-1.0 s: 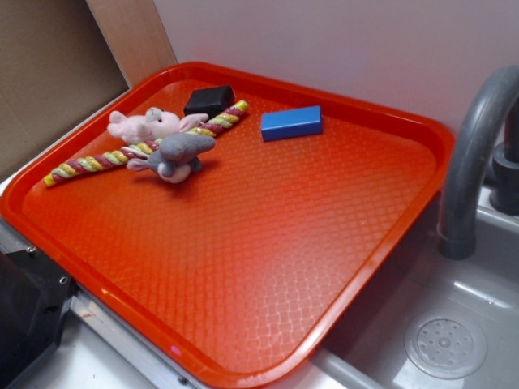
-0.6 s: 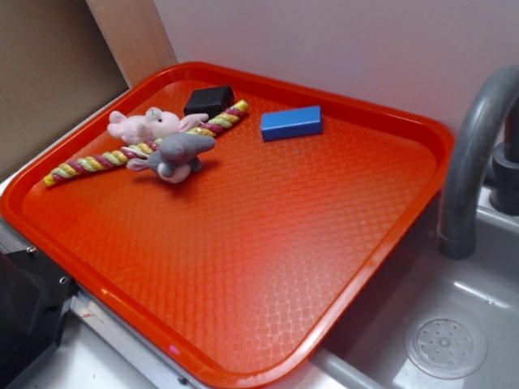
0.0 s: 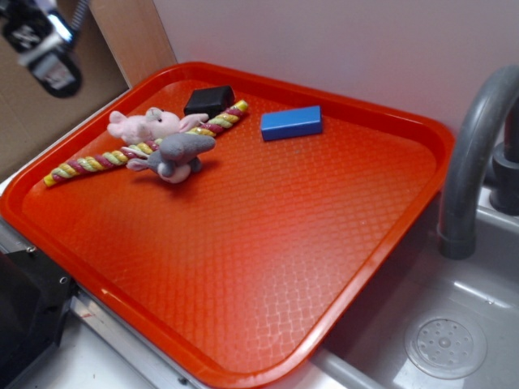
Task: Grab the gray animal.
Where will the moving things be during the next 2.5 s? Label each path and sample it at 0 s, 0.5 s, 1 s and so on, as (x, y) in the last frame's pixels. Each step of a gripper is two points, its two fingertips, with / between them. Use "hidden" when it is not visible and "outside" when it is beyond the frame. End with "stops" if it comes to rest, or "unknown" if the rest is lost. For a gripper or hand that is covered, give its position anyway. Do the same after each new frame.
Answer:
gray plush animal: (175, 156) (175, 156) (175, 156) (183, 160) (184, 159) (141, 124)
robot's right gripper: (74, 45)/(82, 74) (130, 88)/(143, 119) (175, 124)/(187, 157) (197, 146)/(210, 180) (194, 150)/(207, 175) (158, 123)/(179, 148)

